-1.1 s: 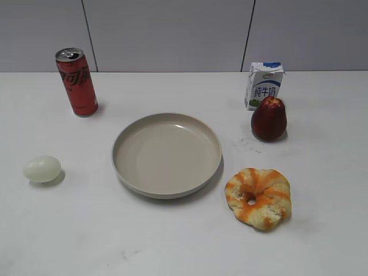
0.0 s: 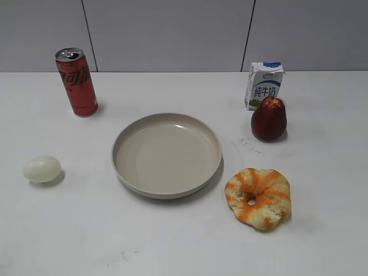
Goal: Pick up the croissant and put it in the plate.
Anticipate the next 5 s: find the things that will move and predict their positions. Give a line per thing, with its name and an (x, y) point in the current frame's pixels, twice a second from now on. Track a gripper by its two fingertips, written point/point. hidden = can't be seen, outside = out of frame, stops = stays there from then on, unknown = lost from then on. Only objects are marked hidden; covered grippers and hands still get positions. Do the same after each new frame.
orange-striped ring croissant: (258, 198) (258, 198) (258, 198) (258, 198) (258, 198) (258, 198) (258, 198) (259, 198) (249, 155) (197, 122) (162, 131)
robot's right gripper: outside outside outside outside outside (301, 161)/(332, 157) (257, 195)/(286, 188) (265, 192)/(276, 190) (220, 105)/(230, 102) (166, 123)/(174, 120) (161, 140)/(185, 130)

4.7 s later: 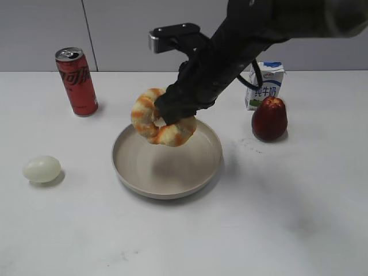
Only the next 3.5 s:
orange-striped ring croissant: (164, 117) (160, 141) (168, 151) (174, 159) stops
robot's right gripper: (165, 135)/(176, 130) (168, 130)/(193, 118) (238, 80)/(265, 72) (353, 86)/outside outside outside stops

